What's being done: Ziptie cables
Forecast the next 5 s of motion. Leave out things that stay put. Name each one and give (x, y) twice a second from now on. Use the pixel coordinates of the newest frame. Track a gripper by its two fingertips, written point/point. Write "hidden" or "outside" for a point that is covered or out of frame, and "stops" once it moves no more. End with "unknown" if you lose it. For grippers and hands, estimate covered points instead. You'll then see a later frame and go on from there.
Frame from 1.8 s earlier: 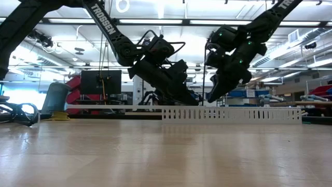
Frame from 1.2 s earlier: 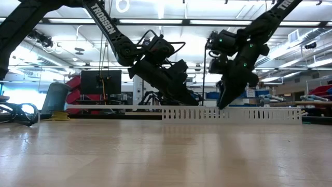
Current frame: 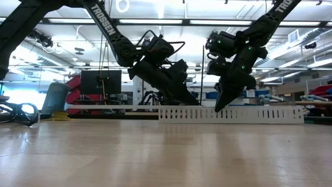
black zip tie: (202, 81) (202, 80) (202, 80) (202, 80) (203, 79) (204, 78) (207, 80) (210, 82) stops
robot's left gripper: (199, 107)/(199, 107) (198, 108)/(198, 108) (198, 108)/(198, 108) (198, 108)/(198, 108) (198, 108)/(198, 108) (200, 106)/(200, 106) (211, 111)/(211, 111) (212, 110)/(212, 110) (213, 102)/(213, 102) (212, 79)/(212, 79) (194, 97)/(194, 97)
robot's right gripper: (215, 110)/(214, 110) (209, 104)/(207, 104) (208, 104)/(205, 103) (208, 115)/(205, 114) (206, 111)/(204, 111) (205, 111)/(203, 110) (205, 110)/(202, 109) (205, 95)/(203, 95) (216, 95)/(214, 95) (221, 98)/(219, 98) (217, 96)/(215, 96)

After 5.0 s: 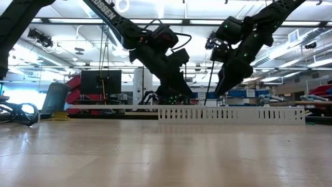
white slotted cable duct: (231, 115) (233, 115) (233, 115) (234, 115) (234, 115) (237, 115) stops
long white duct cover: (137, 107) (138, 107) (138, 107) (139, 107) (144, 107) (148, 107) stops
black zip tie: (210, 83) (211, 83) (211, 83) (211, 83) (214, 84) (218, 84) (220, 85) stops
bundle of yellow and green cables: (237, 117) (239, 117) (239, 117) (239, 117) (240, 117) (247, 116) stops
robot's left gripper: (194, 97)/(194, 97) (193, 105)/(193, 105) (193, 106)/(193, 106) (193, 105)/(193, 105) (203, 109)/(203, 109) (207, 107)/(207, 107) (206, 108)/(206, 108) (207, 107)/(207, 107) stops
robot's right gripper: (217, 96)/(215, 96) (216, 97)/(213, 98) (214, 109)/(210, 109) (214, 112)/(211, 111) (213, 111)/(211, 111) (217, 106)/(214, 106) (225, 108)/(221, 107) (223, 106)/(220, 107) (221, 112)/(219, 112) (220, 114)/(218, 115) (219, 115)/(218, 115)

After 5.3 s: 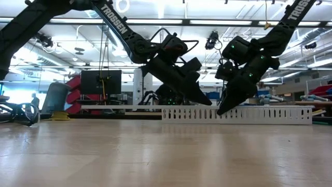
white slotted cable duct: (237, 115) (238, 115) (237, 115) (236, 115) (240, 115) (243, 115) (243, 115) (244, 115) (245, 115) (243, 115) (239, 115)
black zip tie: (223, 87) (225, 88) (226, 88) (227, 88) (230, 88) (231, 88) (231, 88) (232, 88) (233, 88) (232, 88) (228, 88)
bundle of yellow and green cables: (248, 116) (250, 116) (249, 116) (247, 116) (251, 116) (255, 116) (255, 116) (256, 116) (257, 116) (255, 116) (250, 116)
robot's left gripper: (211, 105)/(211, 105) (215, 103)/(215, 103) (213, 105)/(213, 105) (217, 98)/(217, 98) (208, 92)/(208, 92) (198, 100)/(198, 100) (196, 92)/(196, 92) (201, 102)/(201, 102) (201, 106)/(201, 106) (199, 109)/(199, 109) (192, 114)/(192, 114)
robot's right gripper: (218, 113)/(217, 114) (218, 113)/(216, 114) (224, 107)/(222, 108) (241, 101)/(242, 101) (258, 111)/(260, 112) (247, 82)/(251, 92) (242, 83)/(248, 89) (243, 97)/(250, 101) (240, 103)/(245, 104) (235, 98)/(240, 99) (235, 97)/(238, 99)

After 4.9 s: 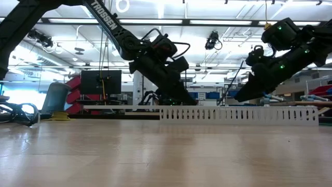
long white duct cover: (151, 107) (149, 107) (149, 107) (150, 107) (154, 107) (159, 107) (163, 107) stops
black zip tie: (229, 88) (226, 88) (226, 89) (229, 94) (232, 94) (234, 94) (235, 96) (236, 96) (238, 99) stops
robot's left gripper: (193, 113)/(193, 113) (189, 115)/(189, 115) (190, 114)/(190, 114) (194, 111)/(194, 111) (200, 105)/(200, 105) (201, 103)/(201, 103) (199, 107)/(199, 107) (202, 107)/(202, 107) (212, 105)/(212, 105) (215, 106)/(215, 106) (214, 108)/(214, 108)
robot's right gripper: (235, 97)/(239, 100) (228, 95)/(229, 97) (221, 111)/(221, 112) (223, 115)/(222, 115) (221, 114)/(221, 114) (225, 105)/(224, 106) (236, 112)/(235, 113) (236, 113)/(235, 113) (233, 111)/(233, 111) (232, 108)/(231, 109) (239, 105)/(239, 107)

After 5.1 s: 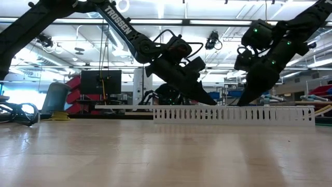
white slotted cable duct: (234, 115) (235, 115) (228, 115) (224, 114) (223, 115) (223, 115) (221, 115) (220, 115) (220, 115) (221, 115) (225, 115)
long white duct cover: (162, 107) (163, 107) (158, 107) (154, 107) (153, 107) (153, 107) (152, 107) (150, 107) (150, 107) (151, 107) (156, 107)
bundle of yellow and green cables: (252, 116) (253, 116) (246, 115) (242, 115) (241, 116) (241, 116) (240, 116) (239, 116) (239, 116) (240, 116) (244, 116)
robot's right gripper: (239, 106)/(239, 107) (248, 114)/(246, 114) (237, 114)/(236, 114) (231, 108)/(230, 109) (233, 103)/(232, 105) (263, 92)/(266, 96) (260, 100)/(264, 105) (243, 89)/(243, 94) (240, 105)/(238, 106) (238, 108)/(236, 107) (236, 104)/(234, 106)

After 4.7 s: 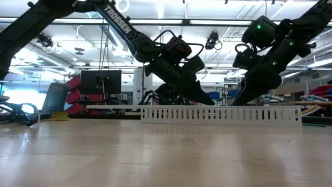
long white duct cover: (151, 107) (158, 107) (158, 107) (158, 107) (158, 107) (157, 107) (157, 107) (157, 107) (154, 107) (152, 107) (151, 107)
black zip tie: (232, 104) (233, 103) (233, 103) (233, 103) (231, 105) (229, 106) (227, 106) (227, 107) (224, 107) (222, 107) (220, 108)
bundle of yellow and green cables: (240, 116) (247, 116) (247, 116) (247, 116) (247, 116) (246, 116) (246, 116) (245, 116) (241, 116) (238, 116) (237, 116)
robot's left gripper: (212, 111)/(212, 111) (213, 110)/(213, 110) (213, 110)/(213, 110) (213, 110)/(213, 110) (214, 109)/(214, 109) (214, 109)/(214, 109) (215, 108)/(215, 108) (216, 108)/(216, 108) (216, 108)/(216, 108) (213, 105)/(213, 105) (212, 97)/(212, 97)
robot's right gripper: (235, 105)/(233, 105) (236, 103)/(234, 105) (232, 94)/(231, 95) (232, 91)/(231, 96) (229, 102)/(227, 108) (230, 113)/(228, 114) (226, 112)/(226, 113) (226, 112)/(226, 113) (221, 108)/(221, 109) (220, 107)/(219, 108) (219, 107)/(219, 107)

